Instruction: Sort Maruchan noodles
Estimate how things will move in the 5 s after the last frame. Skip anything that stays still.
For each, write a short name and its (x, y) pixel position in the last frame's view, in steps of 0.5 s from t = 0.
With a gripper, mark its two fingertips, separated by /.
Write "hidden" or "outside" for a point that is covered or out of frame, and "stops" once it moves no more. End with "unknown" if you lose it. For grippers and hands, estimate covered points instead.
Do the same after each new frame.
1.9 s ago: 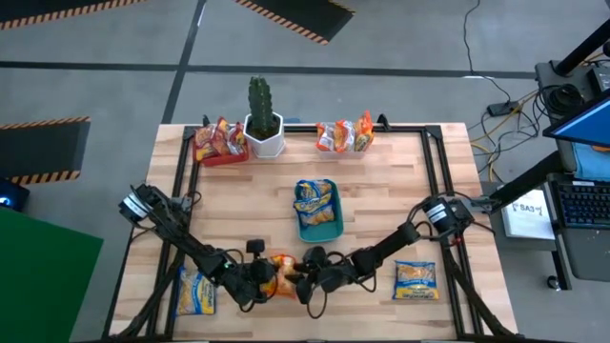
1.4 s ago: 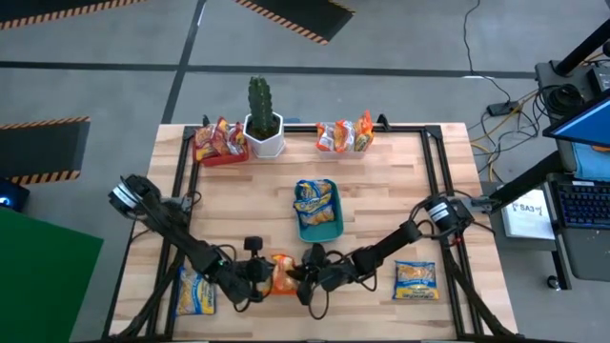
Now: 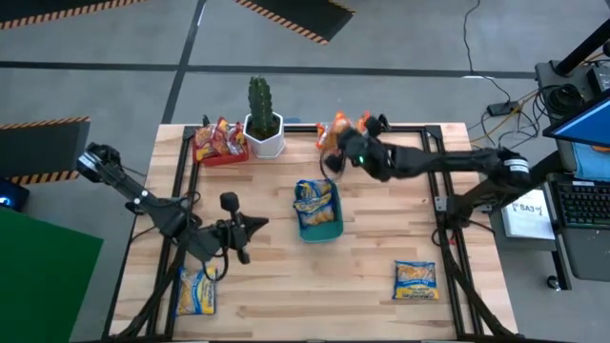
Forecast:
orange noodle packet: (336, 133) (339, 116) (337, 121) (334, 127) (334, 131) (335, 133) stops
robot's left gripper: (268, 219)/(268, 219) (266, 196)/(266, 196) (265, 188)/(265, 188) (266, 190)/(266, 190) (266, 190)/(266, 190) (266, 190)/(266, 190) (266, 190)/(266, 190) (266, 190)/(266, 190) (271, 202)/(271, 202) (227, 251)/(227, 251) (192, 283)/(192, 283)
robot's right gripper: (338, 132)/(338, 132) (340, 112)/(340, 112) (332, 130)/(332, 130) (330, 139)/(333, 136) (335, 127)/(339, 124) (333, 113)/(333, 113) (332, 117)/(332, 117) (327, 130)/(327, 130) (333, 156)/(333, 156) (381, 244)/(381, 244) (393, 265)/(393, 265)

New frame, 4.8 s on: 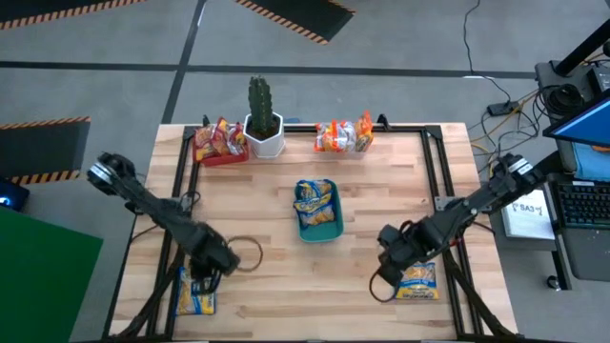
blue and yellow noodle packet: (196, 291) (221, 283) (245, 275) (269, 270) (279, 273) (281, 277) (284, 282) (284, 281) (283, 282) (280, 283) (278, 284)
robot's left gripper: (200, 277)/(200, 277) (223, 275)/(223, 275) (248, 277)/(248, 277) (258, 277)/(258, 277) (267, 278)/(267, 278) (286, 288)/(286, 288) (268, 279)/(268, 279) (268, 283)/(268, 283) stops
robot's right gripper: (395, 262)/(395, 262) (385, 264)/(385, 264) (351, 276)/(352, 275) (327, 290)/(333, 279) (316, 285)/(323, 270) (313, 283)/(321, 269) (309, 277)/(318, 262) (301, 283)/(310, 271) (295, 280)/(304, 269) (285, 288)/(292, 274) (281, 282)/(284, 274)

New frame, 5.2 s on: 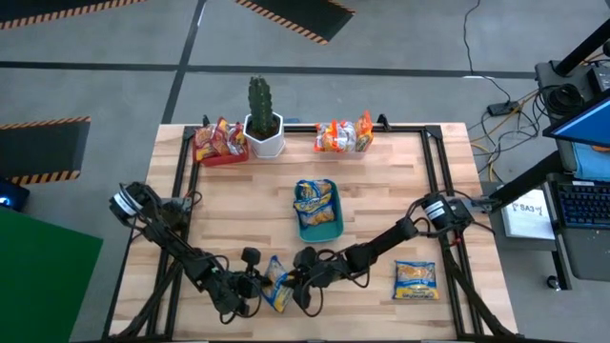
blue and yellow noodle packet: (278, 284) (291, 254) (303, 225) (314, 215) (314, 218) stops
blue and yellow noodle packet: (416, 280) (416, 280) (416, 280) (416, 280) (416, 280) (416, 280) (416, 280) (416, 280) (416, 280) (405, 280) (305, 268)
robot's left gripper: (272, 281)/(272, 281) (266, 279)/(266, 279) (264, 266)/(264, 266) (272, 252)/(272, 252) (277, 239)/(277, 239) (278, 239)/(278, 239) (278, 239)/(278, 239) (278, 239)/(278, 239) (277, 240)/(277, 240) (277, 243)/(277, 243) (278, 258)/(278, 258)
robot's right gripper: (282, 282)/(283, 277) (284, 275)/(284, 274) (307, 235)/(307, 233) (320, 222)/(320, 220) (318, 222)/(318, 220) (317, 218)/(317, 216) (318, 221)/(317, 209) (329, 253)/(333, 242) (391, 304)/(395, 296) (413, 291)/(414, 289) (337, 275)/(337, 275)

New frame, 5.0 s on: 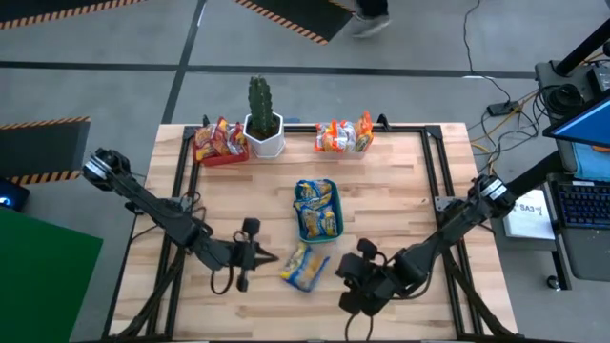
blue and yellow noodle packet: (305, 268) (302, 268) (304, 268) (305, 266) (303, 265) (301, 265) (298, 263) (309, 260) (316, 236) (317, 220) (316, 219)
robot's left gripper: (278, 258)/(278, 258) (280, 272)/(280, 272) (284, 276)/(284, 276) (285, 274)/(285, 274) (286, 273)/(286, 273) (284, 273)/(284, 273) (277, 266)/(277, 266) (271, 256)/(271, 256) (277, 239)/(277, 239) (289, 213)/(289, 213) (301, 216)/(301, 216)
robot's right gripper: (337, 275)/(337, 275) (341, 268)/(343, 266) (330, 267)/(339, 259) (313, 271)/(321, 259) (295, 274)/(302, 263) (294, 271)/(297, 266) (295, 270)/(295, 269) (308, 267)/(308, 266) (319, 246)/(319, 245) (319, 221)/(319, 220) (321, 223)/(321, 219)

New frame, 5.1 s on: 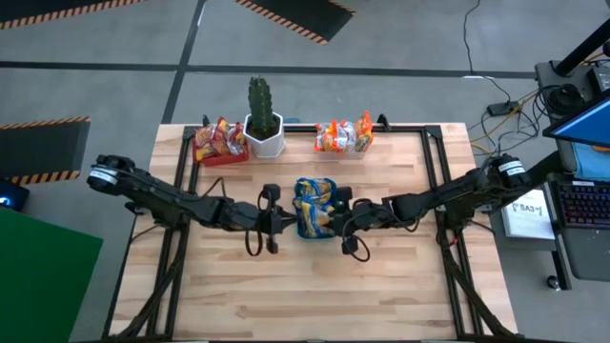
robot's left gripper: (301, 217)/(301, 217) (302, 228)/(302, 228) (311, 233)/(311, 233) (312, 231)/(312, 231) (311, 229)/(311, 229) (309, 224)/(309, 224) (284, 215)/(284, 215) (244, 184)/(244, 184) (238, 183)/(238, 183) stops
robot's right gripper: (321, 224)/(321, 218) (331, 216)/(332, 206) (329, 231)/(329, 230) (329, 232)/(329, 232) (322, 223)/(322, 223) (326, 224)/(326, 224) (328, 216)/(328, 216) (350, 192)/(350, 192) (374, 190)/(374, 190) (391, 191)/(391, 191) (384, 197)/(384, 197)

